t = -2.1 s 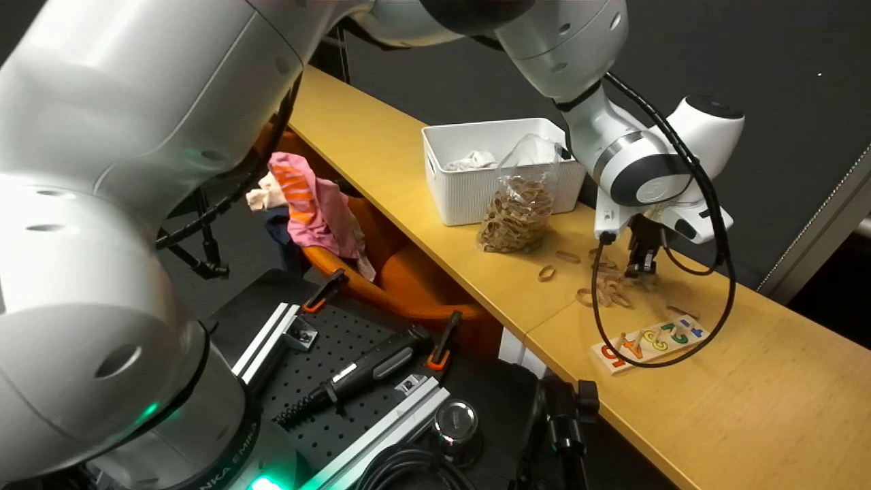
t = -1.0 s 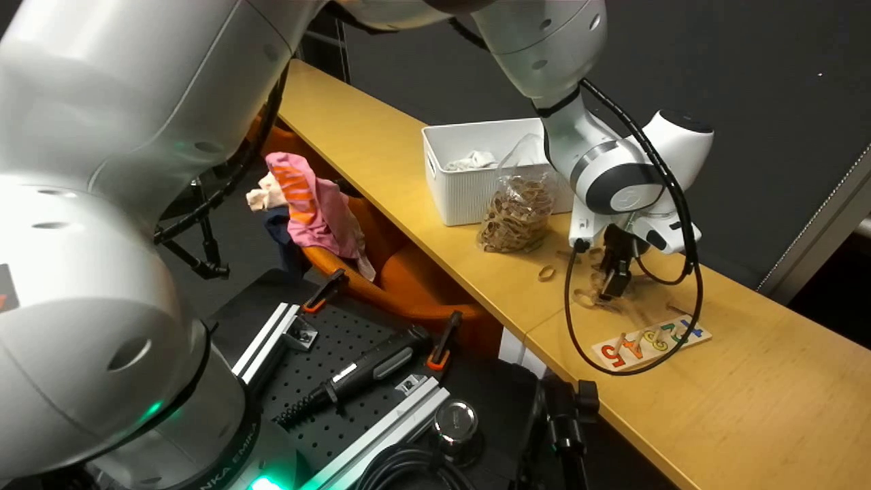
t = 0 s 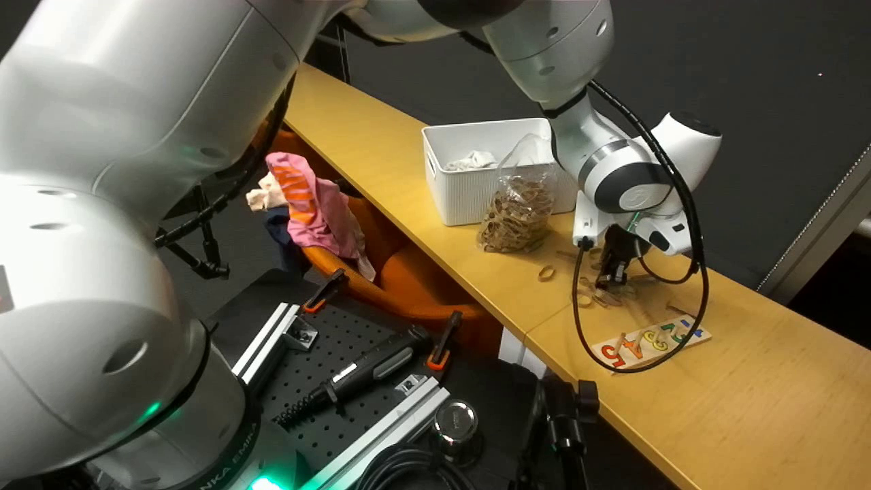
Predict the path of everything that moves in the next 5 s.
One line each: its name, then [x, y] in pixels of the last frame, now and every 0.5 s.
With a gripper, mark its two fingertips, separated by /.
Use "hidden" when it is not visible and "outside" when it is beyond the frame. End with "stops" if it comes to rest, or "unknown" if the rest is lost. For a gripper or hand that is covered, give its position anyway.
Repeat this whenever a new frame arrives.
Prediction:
tan rubber band: [591, 286] [594, 287] [596, 289] [599, 290] [596, 292] [595, 289] [602, 278] [609, 267] [614, 249] [603, 184] [580, 159]
gripper: [600, 288]/[600, 287] [607, 286]/[607, 285] [607, 307]/[607, 289] [607, 314]/[608, 282] [604, 318]/[604, 287] [604, 310]/[605, 290] [606, 299]/[606, 298] [614, 290]/[614, 289] [632, 253]/[632, 252] [631, 178]/[631, 177] [580, 140]/[580, 139]

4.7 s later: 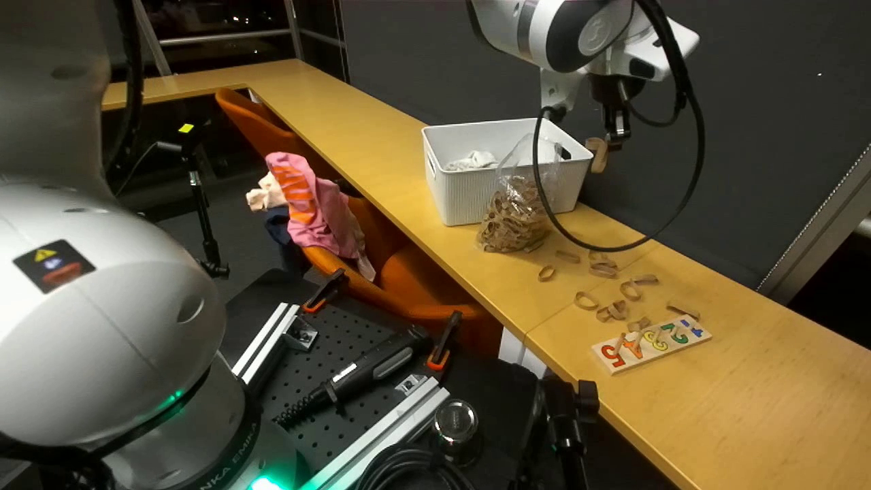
tan rubber band: [597, 154] [566, 163] [534, 173] [525, 180] [531, 190] stops
gripper: [615, 149]/[614, 148] [553, 145]/[553, 144] [534, 162]/[534, 162] [544, 172]/[543, 164] [555, 165]/[550, 139] [575, 216]/[582, 174] [586, 231]/[608, 189] [578, 252]/[603, 218] [606, 314]/[628, 286] stops

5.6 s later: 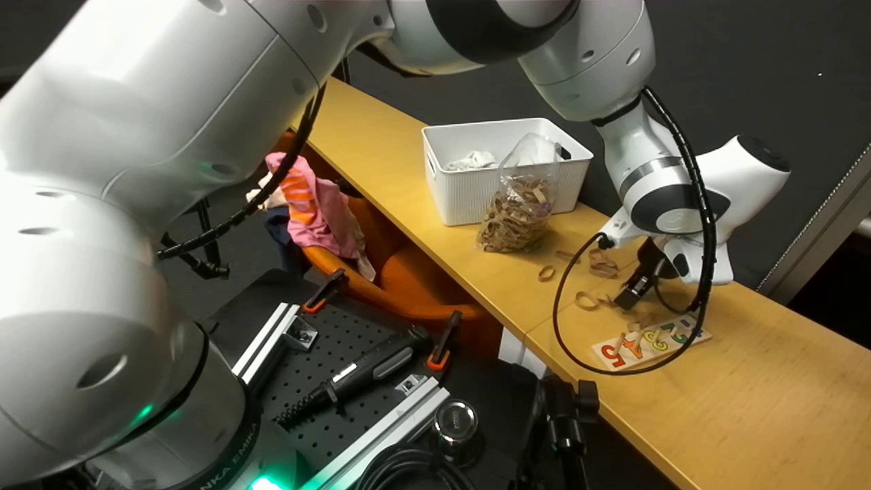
tan rubber band: [630, 294] [631, 293] [645, 275] [627, 219] [598, 189] [568, 161] [550, 171] [536, 190] stops
tan rubber band: [611, 301] [614, 292] [633, 265] [615, 212] [586, 183] [557, 156] [540, 167] [528, 186] [527, 193] stops
gripper: [618, 306]/[626, 295] [622, 300]/[624, 298] [639, 272]/[640, 270] [623, 214]/[624, 212] [577, 179]/[577, 176] [563, 155]/[563, 153] [546, 140]/[546, 138] [543, 149]/[542, 135] [555, 156]/[555, 123] [594, 191]/[601, 154] [605, 225]/[613, 190]

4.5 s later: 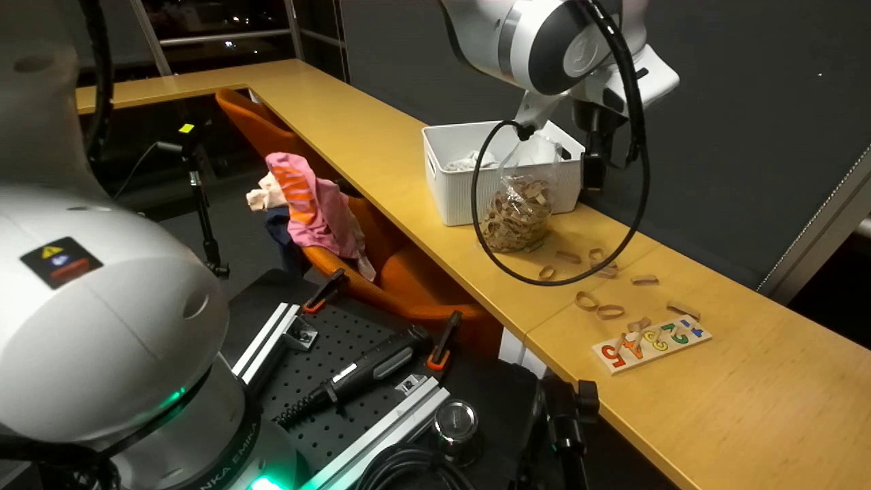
tan rubber band: [604, 268] [604, 268] [604, 268] [604, 268] [604, 268] [604, 268] [604, 268] [602, 265] [602, 260] [606, 237] [597, 192]
tan rubber band: [596, 255] [596, 255] [596, 255] [596, 255] [596, 255] [596, 255] [596, 256] [595, 256] [596, 254] [600, 231] [592, 187]
gripper: [596, 193]/[603, 156] [606, 228]/[614, 193] [611, 245]/[615, 212] [601, 261]/[602, 231] [601, 271]/[601, 242] [601, 272]/[599, 244] [597, 273]/[595, 250] [596, 265]/[595, 257] [597, 260]/[596, 259] [603, 239]/[602, 237] [599, 190]/[599, 188]

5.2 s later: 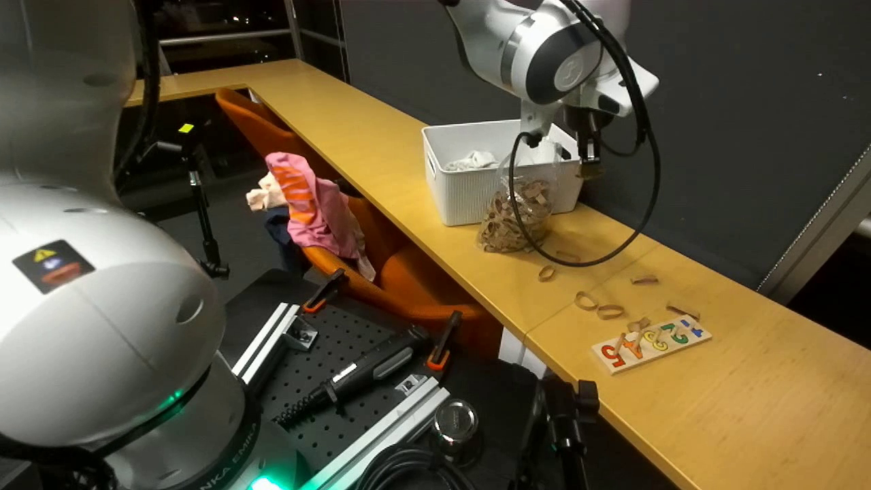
tan rubber band: [591, 173] [551, 155] [537, 158] [533, 184] [532, 188] [531, 191] [531, 191] [531, 191] [531, 191] [531, 191] hidden
tan rubber band: [587, 167] [547, 150] [532, 154] [528, 182] [526, 185] [524, 188] [524, 188] [524, 188] [524, 188] [524, 188] hidden
gripper: [587, 173]/[587, 171] [549, 154]/[548, 152] [536, 157]/[535, 151] [538, 181]/[533, 158] [566, 192]/[564, 153] [575, 204]/[581, 165] [590, 219]/[600, 185] [612, 265]/[622, 236] [608, 290]/[603, 259] [627, 316]/[611, 283] [650, 323]/[619, 292]

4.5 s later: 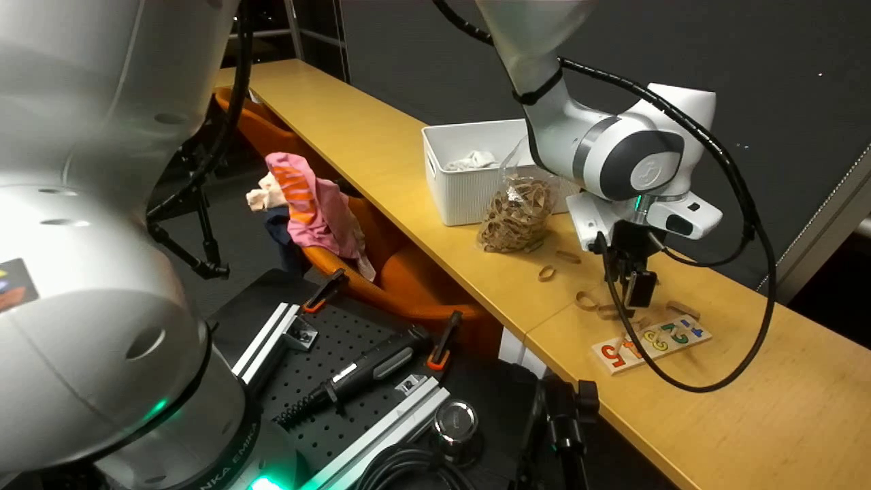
wooden number puzzle board: [651, 344] [651, 344] [651, 344] [651, 344] [649, 339] [645, 329] stops
gripper: [625, 315]/[610, 282] [649, 324]/[619, 293] [643, 312]/[607, 285] [629, 322]/[593, 295] [634, 329]/[599, 302] [628, 316]/[614, 305] [619, 308]/[618, 307] [619, 301]/[618, 301] [606, 290]/[606, 289] [602, 288]/[601, 288] [609, 298]/[591, 284]

